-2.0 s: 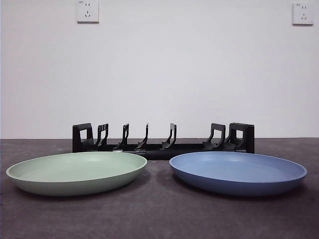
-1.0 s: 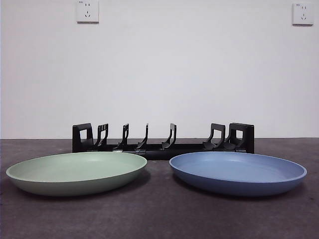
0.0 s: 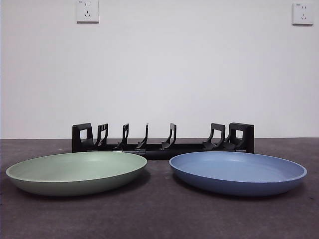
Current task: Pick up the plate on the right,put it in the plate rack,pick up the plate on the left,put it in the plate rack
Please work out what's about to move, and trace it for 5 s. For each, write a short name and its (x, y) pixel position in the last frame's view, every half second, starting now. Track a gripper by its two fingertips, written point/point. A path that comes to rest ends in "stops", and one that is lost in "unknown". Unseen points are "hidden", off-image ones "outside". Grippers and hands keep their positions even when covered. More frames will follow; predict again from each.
blue plate: (238, 173) (238, 173) (238, 173) (238, 173) (238, 173) (230, 153) (193, 65) (176, 39) (172, 35) (171, 33) (168, 31)
left gripper: outside outside outside outside outside outside (97, 35)/(110, 11) (101, 41)/(115, 19) (105, 42)/(114, 29) (107, 41)/(111, 34) (109, 40)/(113, 34)
right gripper: outside (302, 2)/(318, 5) (274, 122)/(318, 135) (275, 158)/(313, 173) (283, 171)/(300, 177) (276, 150)/(283, 152) (244, 64)/(248, 68) (230, 43)/(234, 50) (224, 48)/(227, 55) (220, 51)/(223, 57) (215, 48)/(218, 54)

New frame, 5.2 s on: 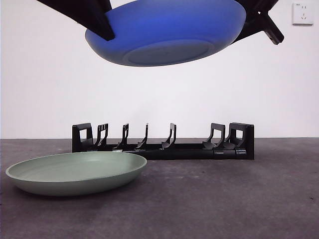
blue plate: (166, 29) (141, 32) (151, 12) (123, 41) (119, 88) (118, 111) (120, 115) stops
left gripper: (111, 38)/(114, 33) (106, 42)/(108, 37) outside (130, 20)/(128, 18) (126, 78)/(124, 75) (126, 104)/(124, 101) (123, 108)/(121, 104) (95, 64)/(107, 61) (43, 5)/(49, 1) outside outside
right gripper: (211, 46)/(214, 52) (200, 29)/(218, 47) outside outside outside outside (223, 0)/(243, 13) (212, 7)/(233, 21) (176, 55)/(197, 71) (139, 138)/(160, 151) (127, 157)/(151, 164)

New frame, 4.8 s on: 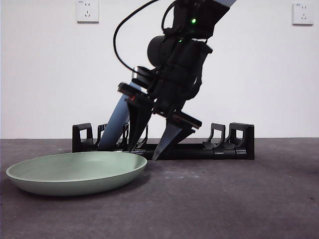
green plate: (77, 173) (77, 173) (75, 174) (84, 157) (134, 82) (162, 38) (154, 27) (157, 27) (155, 33) (191, 10) (187, 25)
left gripper: outside outside outside outside outside (103, 40)/(122, 27) (104, 37)/(110, 31) (112, 31)/(116, 26) (117, 28)/(120, 23) outside (200, 1)/(197, 0)
right gripper: (130, 152)/(153, 160) (125, 162)/(149, 169) (134, 166)/(141, 168) (144, 148)/(149, 148) (189, 75)/(194, 77) (220, 38)/(225, 42) (216, 38)/(220, 43) (214, 48)/(217, 54) (210, 41)/(228, 57) outside outside

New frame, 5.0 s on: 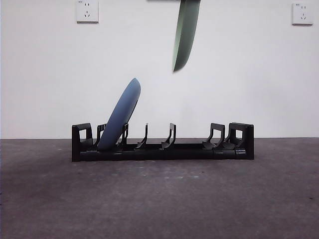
green plate: (187, 26) (168, 74) (170, 95) (167, 107) (166, 110) (166, 113) (167, 113) (169, 117) stops
left gripper: (200, 1)/(197, 0) (181, 61)/(179, 59) (183, 84)/(181, 81) (181, 98)/(179, 95) (179, 105)/(177, 102) (179, 111)/(178, 108) (177, 110)/(179, 108) (167, 99)/(183, 99) (163, 67)/(180, 64) outside outside

